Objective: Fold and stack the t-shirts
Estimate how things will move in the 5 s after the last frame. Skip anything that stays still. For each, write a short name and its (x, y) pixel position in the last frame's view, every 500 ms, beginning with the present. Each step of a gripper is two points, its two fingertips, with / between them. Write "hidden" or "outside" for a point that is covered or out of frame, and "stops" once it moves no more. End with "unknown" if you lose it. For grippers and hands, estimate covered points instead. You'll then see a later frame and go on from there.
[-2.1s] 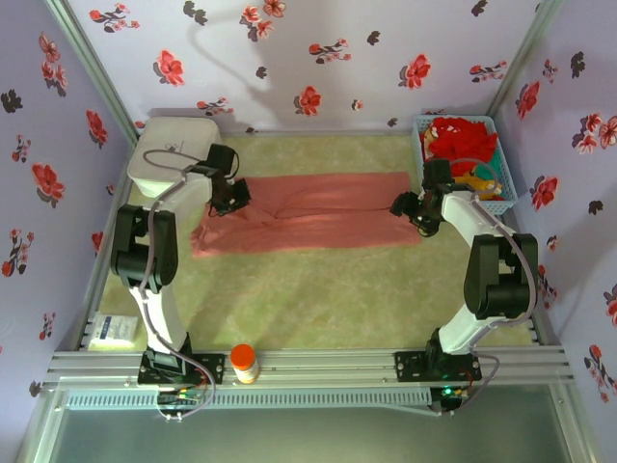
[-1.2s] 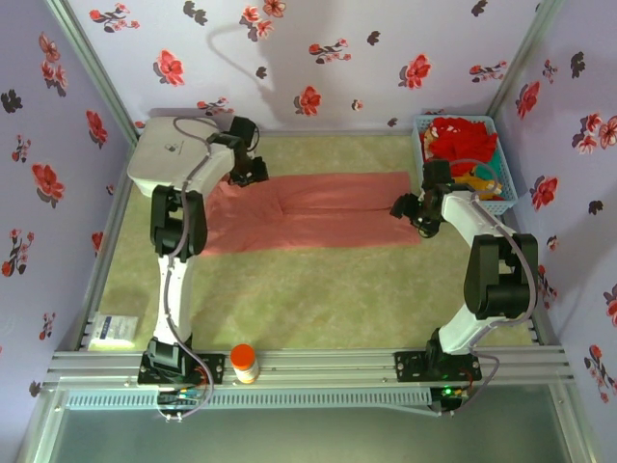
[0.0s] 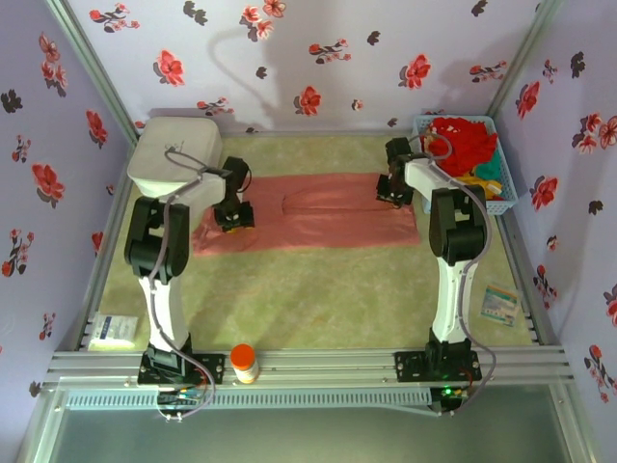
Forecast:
salmon pink t-shirt: (307, 213) (314, 209) (317, 230) (311, 238) (313, 242) (316, 243) (331, 236) (337, 231) stops
robot's left gripper: (236, 230)/(247, 228) (247, 212)/(258, 211) (277, 197)/(288, 196) (283, 194)/(293, 193) (254, 184)/(270, 184) (230, 239)/(249, 237) (238, 250)/(255, 247) (267, 267)/(283, 265) (280, 301)/(295, 300) (284, 306)/(296, 303) (288, 307)/(296, 305)
robot's right gripper: (384, 200)/(390, 202) (384, 221)/(390, 222) (340, 277)/(346, 278) (322, 270)/(337, 273) (315, 203)/(335, 202) (293, 192)/(315, 190) (325, 179)/(347, 182) (334, 175)/(361, 181) (354, 189)/(387, 197) (379, 278)/(397, 285) (380, 307)/(395, 313)

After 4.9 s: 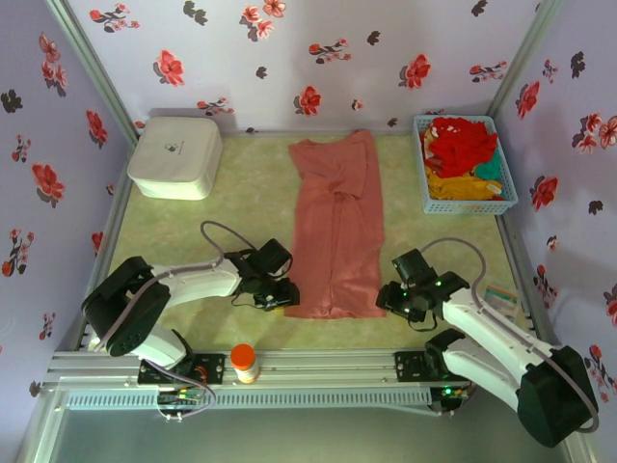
salmon pink t-shirt: (338, 229) (339, 229) (339, 230) (338, 226) (335, 221) (332, 215) (332, 211) stops
robot's left gripper: (287, 307)/(297, 304) (292, 307)/(295, 307) (295, 310)/(298, 310) (292, 313)/(292, 313) (287, 325)/(287, 325) (287, 271)/(287, 271) (291, 229)/(291, 229) (294, 218)/(295, 218) (283, 205)/(296, 202) (270, 239)/(284, 236) (279, 267)/(294, 263)
robot's right gripper: (382, 303)/(397, 309) (382, 309)/(392, 314) (369, 306)/(378, 310) (376, 312)/(376, 312) (374, 313)/(374, 313) (378, 273)/(378, 273) (373, 237)/(373, 237) (371, 221)/(371, 221) (358, 204)/(379, 214) (368, 224)/(389, 233) (372, 259)/(389, 267)

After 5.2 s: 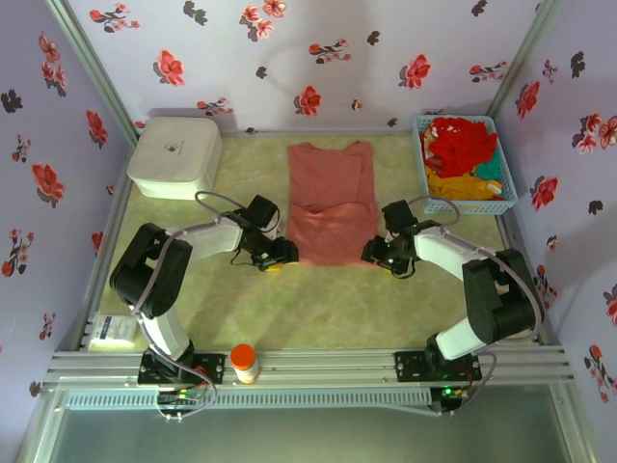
salmon pink t-shirt: (333, 206) (333, 206) (330, 214) (327, 221) (324, 226) (322, 220) (320, 214) (318, 213) stops
robot's left gripper: (282, 266)/(296, 262) (288, 261)/(297, 257) (294, 252)/(295, 252) (291, 261)/(291, 261) (288, 276)/(289, 276) (281, 252)/(282, 252) (276, 223)/(277, 223) (275, 205)/(275, 205) (274, 197)/(274, 197) (267, 181)/(277, 174) (261, 196)/(270, 190)
robot's right gripper: (367, 260)/(383, 267) (366, 259)/(379, 264) (373, 259)/(375, 259) (375, 264)/(375, 264) (382, 275)/(382, 275) (375, 240)/(375, 240) (372, 217)/(372, 217) (366, 203)/(366, 203) (362, 198)/(362, 198) (355, 181)/(367, 189) (355, 193)/(373, 204)

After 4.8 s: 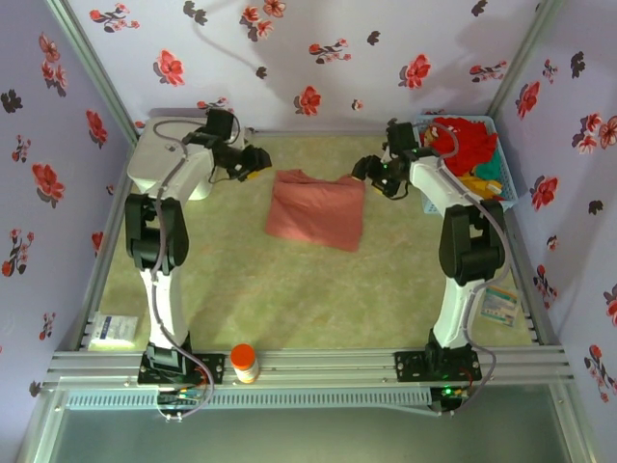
salmon pink t-shirt: (315, 210) (315, 210) (314, 208) (315, 207) (317, 205) (321, 200) (327, 193) (327, 193) (328, 193) (325, 197) (303, 220)
robot's left gripper: (260, 173)/(270, 167) (281, 203)/(290, 199) (291, 186)/(297, 182) (285, 176)/(292, 171) (275, 197)/(283, 192) (271, 216)/(278, 212) (267, 220)/(275, 216) (271, 203)/(280, 199) (277, 209)/(280, 207) (278, 215)/(278, 215) (265, 257)/(265, 257)
robot's right gripper: (356, 177)/(373, 188) (336, 209)/(353, 219) (327, 223)/(342, 232) (326, 222)/(342, 232) (311, 180)/(328, 191) (314, 171)/(327, 185) (327, 160)/(337, 176) (335, 157)/(348, 171) (351, 192)/(367, 205) (374, 197)/(393, 210) (374, 205)/(393, 217)

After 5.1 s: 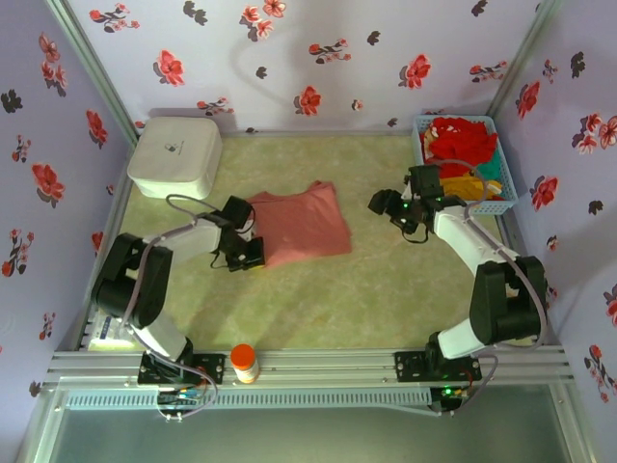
salmon pink t-shirt: (298, 226) (295, 230) (293, 230) (292, 228) (290, 228) (287, 229) (284, 230) (259, 235) (218, 243) (188, 244) (177, 243)
robot's left gripper: (262, 264)/(262, 264) (253, 234)/(259, 231) (271, 215)/(275, 212) (264, 203)/(269, 200) (247, 217)/(258, 213) (245, 238)/(258, 233) (252, 233)/(252, 233) (212, 244)/(212, 244) (172, 248)/(172, 248) (145, 240)/(145, 240) (136, 238)/(137, 239)
robot's right gripper: (373, 207)/(392, 219) (340, 220)/(358, 229) (320, 219)/(334, 230) (319, 221)/(331, 232) (319, 218)/(333, 229) (320, 218)/(335, 228) (322, 218)/(338, 228) (324, 216)/(340, 225) (328, 218)/(343, 228) stops

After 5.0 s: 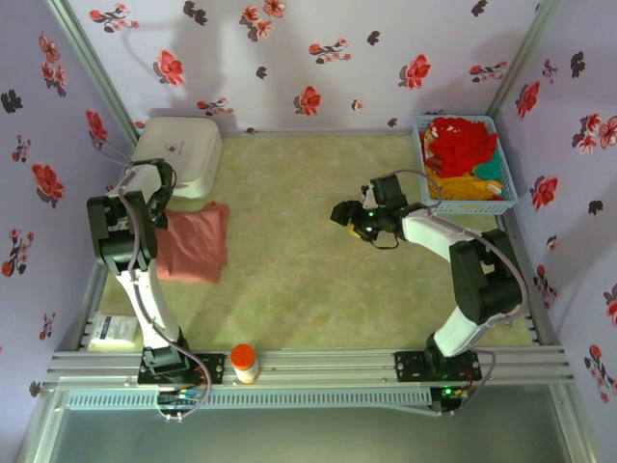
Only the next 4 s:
robot's left gripper: (136, 238)/(137, 239) (132, 227)/(151, 227) (161, 236)/(180, 233) (164, 236)/(184, 232) (157, 200)/(188, 195) (167, 221)/(201, 218) (172, 213)/(206, 212) (168, 218)/(201, 215) (169, 217)/(202, 214)
robot's right gripper: (332, 219)/(347, 229) (333, 220)/(348, 230) (336, 224)/(355, 234) (349, 221)/(375, 229) (384, 205)/(419, 210) (411, 215)/(447, 220) (414, 216)/(448, 221) (424, 213)/(457, 222) (425, 213)/(457, 222)

